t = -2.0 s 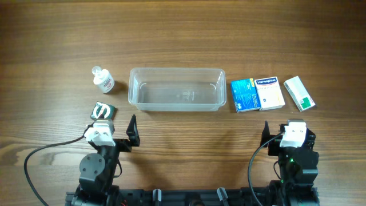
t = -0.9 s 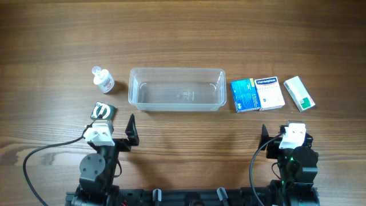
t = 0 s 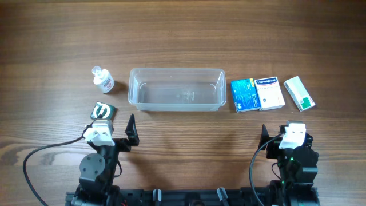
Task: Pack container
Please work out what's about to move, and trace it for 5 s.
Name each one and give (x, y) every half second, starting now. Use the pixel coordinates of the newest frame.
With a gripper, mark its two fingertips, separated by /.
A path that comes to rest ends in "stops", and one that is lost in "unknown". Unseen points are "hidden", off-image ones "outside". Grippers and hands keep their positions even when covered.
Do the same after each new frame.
blue box: (245, 95) (245, 95) (245, 95) (245, 95) (245, 95) (245, 95) (245, 95) (246, 95) (246, 95) (246, 95) (256, 84)
white Hansaplast box: (269, 93) (269, 93) (269, 93) (269, 93) (269, 93) (269, 93) (269, 93) (271, 93) (275, 93) stops
robot's right gripper: (264, 126)/(295, 127) (264, 126)/(295, 127) (260, 118)/(291, 117) (249, 114)/(270, 109) (269, 64)/(300, 69) (245, 69)/(272, 76) (233, 93)/(260, 95) (233, 99)/(259, 101) (235, 96)/(257, 99) (238, 99)/(255, 102) (248, 89)/(264, 93)

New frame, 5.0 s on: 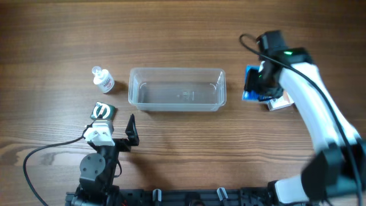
clear plastic container: (177, 89) (177, 89) (178, 91) (179, 92) (180, 93) (180, 93) (181, 94) (183, 95) stops
blue box: (256, 84) (240, 72) (228, 77) (216, 82) (212, 85) (213, 86) (215, 89) (212, 93) stops
robot's right gripper: (248, 89)/(264, 93) (229, 76)/(247, 80) (204, 86)/(220, 89) (202, 89)/(218, 92) (204, 90)/(220, 91) (205, 91)/(222, 91) (206, 94)/(223, 94) (204, 97)/(226, 97) (205, 74)/(232, 74) (262, 57)/(293, 64) (266, 73)/(295, 73)

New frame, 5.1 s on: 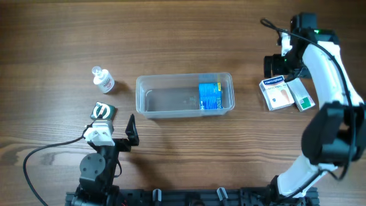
white Hansaplast box: (277, 93) (274, 93) (273, 95) (260, 84) (216, 78) (188, 86) (189, 92) (191, 95) stops
robot's right gripper: (266, 76)/(294, 76) (261, 92)/(286, 91) (264, 100)/(279, 101) (250, 87)/(265, 88) (195, 76)/(212, 75) (179, 87)/(195, 89) (182, 94)/(199, 96) (185, 97)/(202, 98) (186, 90)/(187, 90) (187, 97)/(187, 97) (189, 94)/(189, 93)

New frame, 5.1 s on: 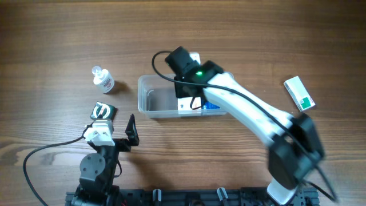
clear plastic container: (187, 95) (187, 95) (187, 95) (187, 95) (189, 95) (194, 96) stops
blue box: (213, 96) (213, 96) (213, 96) (213, 96) (215, 96) (220, 96) stops
white Hansaplast box: (190, 97) (190, 97) (190, 97) (190, 97) (192, 97) (198, 98) stops
robot's right gripper: (188, 86)/(188, 86) (181, 82)/(181, 82) (174, 93)/(174, 93) (181, 94)/(181, 94) (175, 94)/(175, 94) (183, 98)/(183, 98) (195, 65)/(206, 63) (270, 62)/(302, 68) (284, 75)/(314, 77) (296, 88)/(322, 89) (294, 90)/(322, 86)

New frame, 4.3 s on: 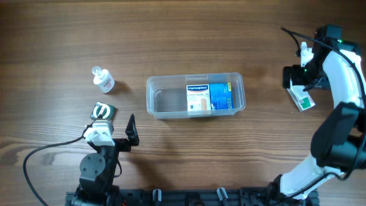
slim white and green box: (299, 93) (299, 93) (299, 93) (299, 94) (299, 94) (286, 89) (264, 71) (222, 78) (225, 80) (226, 81) (222, 88)
robot's right gripper: (286, 86)/(314, 87) (295, 89)/(323, 87) (292, 88)/(319, 83) (288, 91)/(313, 88) (290, 94)/(309, 94) (278, 98)/(289, 102) (255, 72)/(268, 71) (217, 76)/(223, 67) (225, 78)/(228, 71) (227, 79)/(230, 70) (222, 89)/(224, 80)

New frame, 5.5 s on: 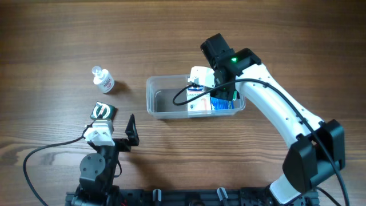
robot's right gripper: (219, 91)/(220, 83) (220, 91)/(221, 81) (211, 95)/(218, 68) (175, 91)/(198, 77) (198, 86)/(198, 86) (214, 79)/(214, 79) (213, 88)/(213, 88) (218, 76)/(219, 76) (226, 97)/(227, 98) (225, 98)/(226, 98) (226, 94)/(226, 94)

